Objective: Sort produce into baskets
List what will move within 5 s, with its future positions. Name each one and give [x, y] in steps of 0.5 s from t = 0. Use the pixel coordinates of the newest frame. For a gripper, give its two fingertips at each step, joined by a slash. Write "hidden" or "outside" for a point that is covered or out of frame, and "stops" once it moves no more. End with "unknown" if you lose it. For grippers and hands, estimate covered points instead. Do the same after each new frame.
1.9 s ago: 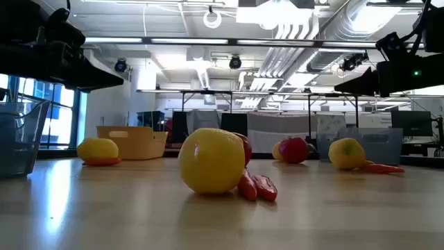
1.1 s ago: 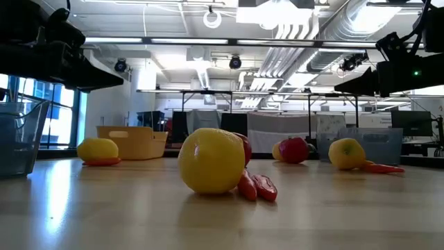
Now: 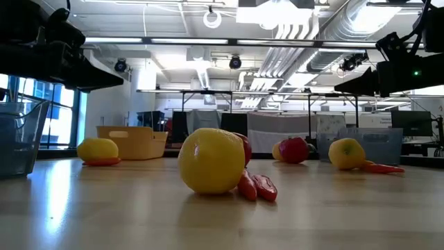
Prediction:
yellow lemon: [98, 151] [98, 151] [98, 151] [98, 151] [98, 151] [101, 151] [105, 151] [107, 151] [119, 102] [14, 22] hidden
robot's left gripper: [123, 82]/[123, 82] [125, 66]/[125, 66] [135, 73]/[135, 73] [112, 88]/[112, 85] [96, 124]/[100, 121] [94, 142]/[94, 150] [102, 146]/[106, 155] [99, 150]/[103, 154] [113, 105]/[113, 102] outside outside

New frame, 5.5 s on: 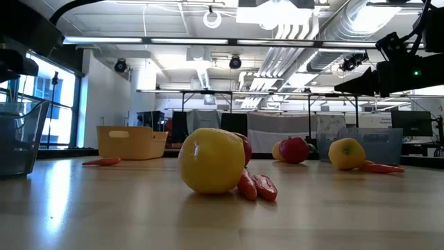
orange-yellow lemon: [284, 151] [284, 151] [284, 151] [284, 151] [284, 151] [284, 151] [284, 151] [282, 151] [258, 123] [233, 94] [211, 71]
robot's left gripper: outside outside [114, 51]/[113, 51] [165, 72]/[165, 72] [204, 52]/[204, 52] [211, 58]/[211, 58] [213, 56]/[213, 56] [215, 65]/[215, 65] [207, 54]/[207, 54] [196, 17]/[196, 17] [194, 25]/[194, 25]
robot's right gripper: [335, 90]/[335, 90] [335, 89]/[335, 89] [334, 74]/[334, 74] [331, 70]/[332, 75] [308, 79]/[314, 85] [284, 115]/[296, 119] [288, 139]/[299, 139] [286, 151]/[296, 152] [283, 151]/[289, 152] [257, 111]/[261, 114] [208, 70]/[213, 73]

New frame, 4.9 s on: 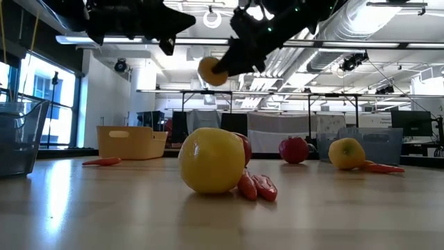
orange-yellow lemon: [213, 71] [205, 73] [200, 44] [198, 37] [198, 40] [197, 43] [128, 29] [58, 14] [17, 6] hidden hidden
robot's left gripper: [194, 21]/[194, 21] [184, 36]/[184, 36] [186, 33]/[181, 23] [186, 47]/[180, 31] [201, 43]/[196, 26] [206, 40]/[202, 27] [195, 27]/[190, 16] [112, 26]/[98, 5] outside outside outside
robot's right gripper: [214, 72]/[219, 76] [207, 74]/[211, 79] [200, 48]/[205, 53] [199, 42]/[204, 47] [199, 45]/[204, 49] [199, 48]/[204, 54] [198, 54]/[208, 61] [206, 83]/[212, 85] [211, 90]/[211, 90] stops

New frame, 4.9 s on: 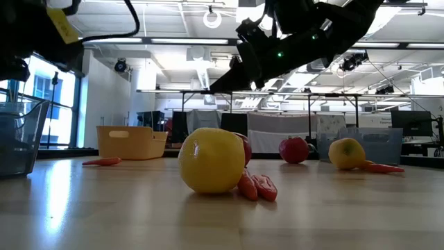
orange-yellow lemon: [347, 153] [347, 153] [347, 153] [347, 153] [347, 153] [347, 153] [347, 153] [346, 154] [343, 154] [340, 154] [337, 154]
robot's left gripper: outside outside [7, 91]/outside [126, 75]/[124, 73] [187, 67]/[187, 67] [187, 75]/[187, 75] stops
robot's right gripper: [211, 90]/[211, 90] [211, 90]/[211, 90] [222, 80]/[222, 80] [246, 102]/[252, 107] [301, 123]/[318, 129] [337, 120]/[363, 121] [336, 131]/[365, 132] [329, 151]/[358, 150] [327, 155]/[348, 153] [338, 159]/[357, 154] [339, 162]/[352, 154]

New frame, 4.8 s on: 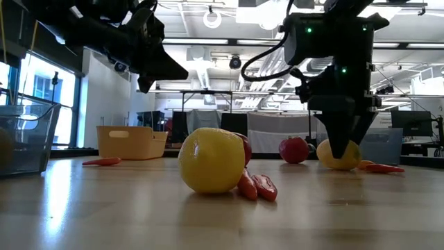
orange-yellow lemon: [339, 154] [334, 154] [265, 114] [222, 66] [214, 44] [213, 40] [210, 35] [170, 16] [50, 6] hidden hidden
robot's left gripper: [187, 76]/[187, 75] [188, 76]/[188, 75] [193, 56]/[193, 56] [197, 38]/[195, 31] [200, 43]/[195, 24] [215, 38]/[209, 19] [221, 36]/[217, 23] [189, 19]/[181, 4] [67, 20]/outside outside outside
robot's right gripper: [338, 158]/[352, 151] [339, 168]/[348, 160] [259, 122]/[266, 125] [213, 68]/[219, 74] [210, 50]/[215, 56] [208, 45]/[212, 52] [209, 49]/[215, 57] [219, 76]/[226, 79] [217, 104]/[218, 104] stops

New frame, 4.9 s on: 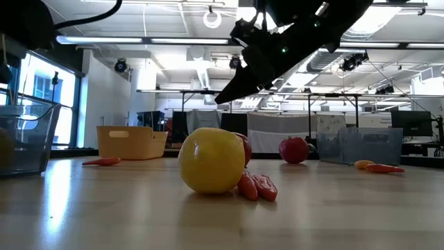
yellow lemon: hidden hidden hidden hidden hidden hidden hidden hidden [429, 149] [325, 122] [253, 94]
robot's left gripper: outside outside outside [20, 84]/[10, 76] [185, 51]/[185, 51] [193, 69]/[193, 69] [190, 82]/[190, 82] [190, 82]/[190, 82] [191, 81]/[191, 81] [205, 57]/[205, 57] [204, 49]/[204, 49]
robot's right gripper: [217, 102]/[217, 102] [218, 104]/[218, 104] [218, 103]/[218, 103] [253, 91]/[253, 91] [366, 106]/[360, 115] outside outside outside outside [311, 124]/[303, 121] [239, 103]/[240, 107]

